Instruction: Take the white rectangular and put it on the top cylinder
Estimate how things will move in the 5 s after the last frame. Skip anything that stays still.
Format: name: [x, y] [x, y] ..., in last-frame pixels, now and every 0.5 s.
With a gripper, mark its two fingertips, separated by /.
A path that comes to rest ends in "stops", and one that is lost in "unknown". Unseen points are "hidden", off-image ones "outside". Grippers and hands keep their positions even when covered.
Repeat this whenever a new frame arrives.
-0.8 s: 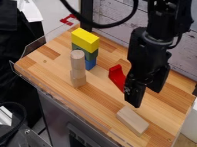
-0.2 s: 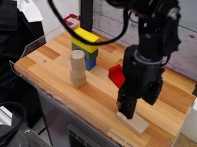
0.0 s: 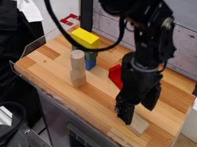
pale wooden rectangular block: [133, 121] [132, 121] [130, 111] [122, 86] [101, 53] [85, 41] [73, 45] [74, 47] [76, 49] [77, 51] [77, 52]
black robot gripper: [126, 123]/[149, 109] [128, 129]/[146, 117] [127, 122]/[143, 111] [118, 96]/[135, 85] [95, 64]/[113, 51] [79, 53]/[97, 40] [68, 55]/[85, 44] [71, 56]/[86, 46] [73, 58]/[88, 48] [71, 60]/[89, 49] [68, 59]/[89, 48]

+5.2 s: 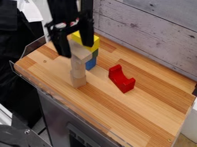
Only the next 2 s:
black robot gripper: [66, 56]/[89, 46] [90, 69]/[113, 57] [113, 82]/[137, 68] [123, 87]/[147, 72] [123, 87]/[147, 72]

